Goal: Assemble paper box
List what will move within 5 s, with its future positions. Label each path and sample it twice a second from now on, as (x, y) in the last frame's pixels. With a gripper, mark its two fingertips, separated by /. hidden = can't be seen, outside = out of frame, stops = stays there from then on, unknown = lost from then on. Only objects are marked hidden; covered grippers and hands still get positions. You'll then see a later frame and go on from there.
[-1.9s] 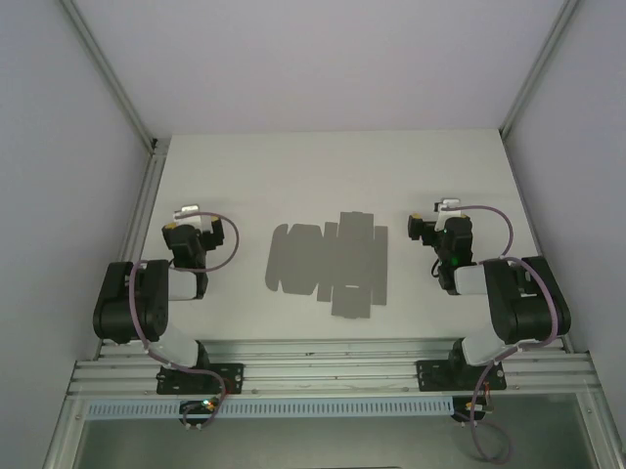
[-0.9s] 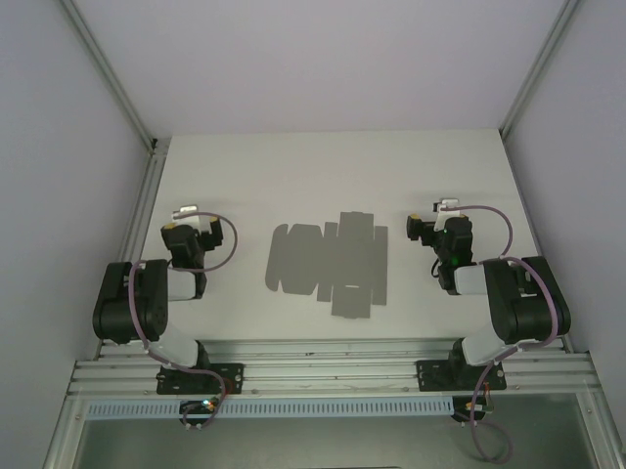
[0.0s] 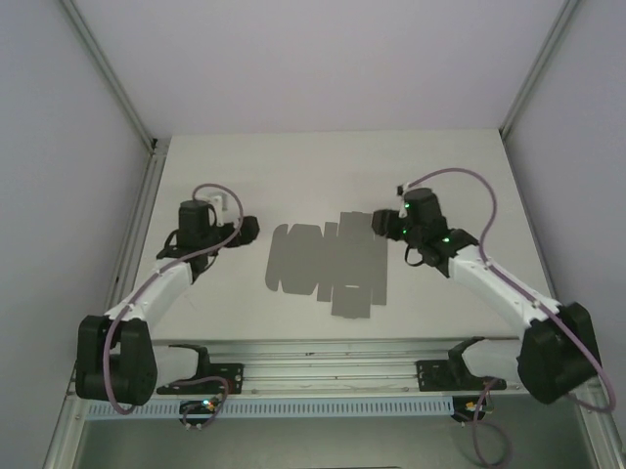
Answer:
gray cardboard box blank: (331, 262) (326, 255) (321, 249) (327, 239) (322, 230) (320, 190) (322, 207) (325, 224) (326, 242) (323, 259) (322, 267)
robot's left gripper: (222, 224)/(252, 219) (250, 254)/(276, 247) (257, 257)/(281, 249) (279, 244)/(287, 241) (276, 230)/(276, 230) (260, 211)/(260, 211) (257, 204)/(257, 204) (192, 230)/(222, 215) (200, 238)/(232, 223) (243, 213)/(268, 202) (283, 208)/(304, 199)
robot's right gripper: (378, 215)/(396, 216) (372, 252)/(382, 254) (367, 244)/(375, 246) (369, 238)/(377, 239) (370, 244)/(389, 246) (385, 215)/(400, 214) (378, 198)/(379, 197) (365, 218)/(365, 218) (363, 221)/(363, 221) (343, 221)/(343, 221) (340, 216)/(340, 215)

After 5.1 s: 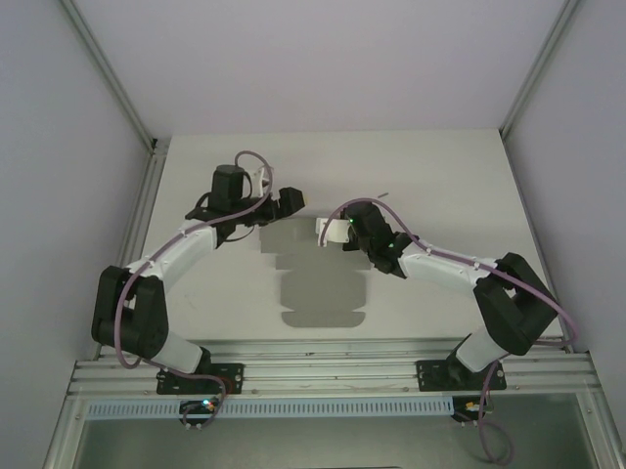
gray cardboard box blank: (322, 266) (327, 263) (320, 257) (319, 256) (318, 256) (317, 255) (307, 249) stops
robot's left gripper: (287, 207)/(307, 198) (298, 210)/(317, 201) (284, 215)/(308, 207) (272, 205)/(298, 202) (286, 199)/(301, 198) (300, 205)/(311, 203) (312, 194)/(321, 191) (281, 206)/(306, 204) (248, 235)/(275, 230) (244, 222)/(273, 220) (263, 228)/(279, 230)

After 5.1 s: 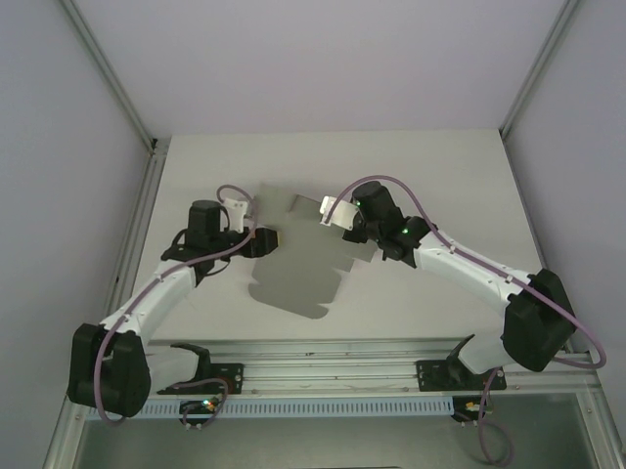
gray cardboard box blank: (308, 248) (311, 246) (315, 246) (311, 256) (308, 266) (310, 270) (314, 266) (315, 264) (317, 266) (321, 268) (323, 268)
robot's left gripper: (263, 232)/(279, 233) (273, 231)/(280, 233) (283, 234)/(284, 234) (284, 242)/(286, 242) (282, 235)/(289, 236) (274, 233)/(288, 234) (233, 259)/(254, 251) (266, 248)/(282, 244) (289, 246)/(291, 245) (287, 241)/(293, 240) (298, 246)/(298, 246)
robot's right gripper: (342, 209)/(342, 209) (343, 206)/(344, 206) (346, 209)/(346, 209) (342, 218)/(342, 218) (334, 230)/(334, 230) (333, 229)/(333, 229) (336, 224)/(336, 224) stops

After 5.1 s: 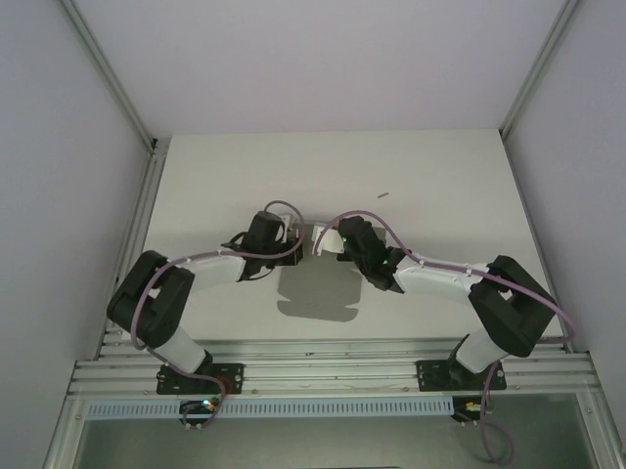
gray cardboard box blank: (323, 268) (323, 270) (320, 262) (317, 249) (319, 251) (324, 255) (327, 264) (325, 263) (323, 263) (322, 267) (322, 269)
robot's left gripper: (302, 247)/(303, 247) (307, 244)/(310, 244) (275, 235)/(299, 235) (205, 222)/(234, 208) (260, 212)/(274, 209) (282, 219)/(291, 222) (287, 245)/(297, 249) (290, 235)/(300, 240) (290, 248)/(300, 253) stops
robot's right gripper: (339, 223)/(339, 223) (347, 230)/(347, 230) (349, 222)/(349, 222) (336, 213)/(336, 213) (335, 212)/(335, 212) (336, 214)/(336, 214) (340, 229)/(340, 229) (335, 218)/(335, 218) (335, 228)/(335, 228) (333, 236)/(333, 236) (334, 237)/(334, 237)

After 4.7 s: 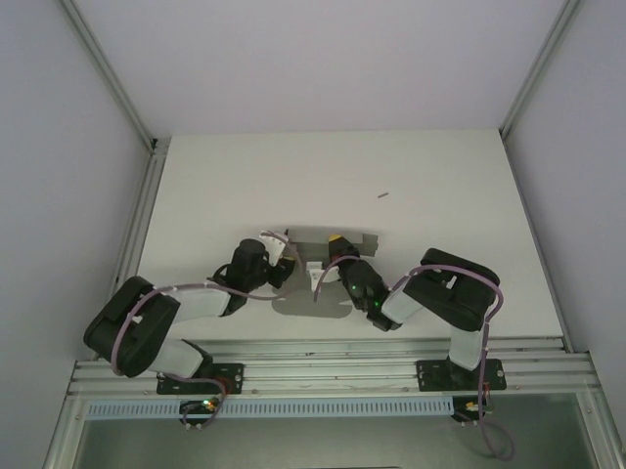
gray cardboard box blank: (321, 269) (323, 269) (324, 264) (322, 262) (322, 263) (322, 260) (319, 259) (316, 259) (313, 260) (314, 254) (315, 253)
robot's left gripper: (282, 249)/(292, 255) (291, 246)/(298, 250) (295, 241)/(298, 243) (287, 240)/(300, 245) (288, 234)/(303, 242) (297, 228)/(301, 230) (296, 221)/(298, 222) (278, 230)/(293, 233) (285, 229)/(295, 232) (296, 220)/(297, 220) (295, 219)/(297, 220)
robot's right gripper: (333, 237)/(333, 237) (335, 237)/(335, 237) (338, 235)/(338, 235) (336, 233)/(336, 233) (334, 233)/(334, 233) (337, 229)/(337, 229) (337, 227)/(337, 227) (330, 229)/(330, 229) (331, 229)/(331, 229) (333, 227)/(333, 227) (335, 224)/(335, 224)

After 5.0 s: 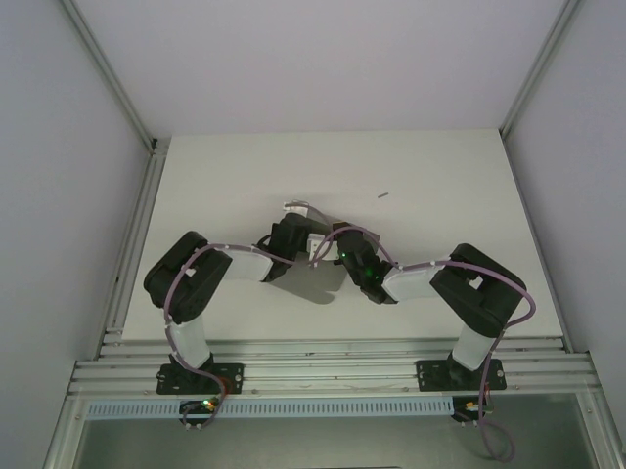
gray cardboard box blank: (315, 253) (311, 256) (313, 254) (312, 252) (310, 246) (308, 242) (307, 243) (310, 237) stops
robot's left gripper: (295, 219)/(297, 220) (282, 223)/(296, 226) (282, 219)/(299, 223) (297, 226)/(297, 226) (280, 213)/(281, 213) (274, 209)/(275, 209) (276, 214)/(277, 214) (282, 213)/(283, 213) (282, 213)/(283, 213) (270, 208)/(271, 208) (275, 212)/(276, 212)
robot's right gripper: (335, 224)/(335, 224) (334, 227)/(334, 227) (336, 228)/(336, 228) (336, 226)/(336, 226) (342, 215)/(368, 185) (352, 203)/(385, 178) (336, 214)/(365, 190) (333, 198)/(365, 186) (345, 197)/(379, 192) (381, 236)/(416, 231) (358, 227)/(392, 220)

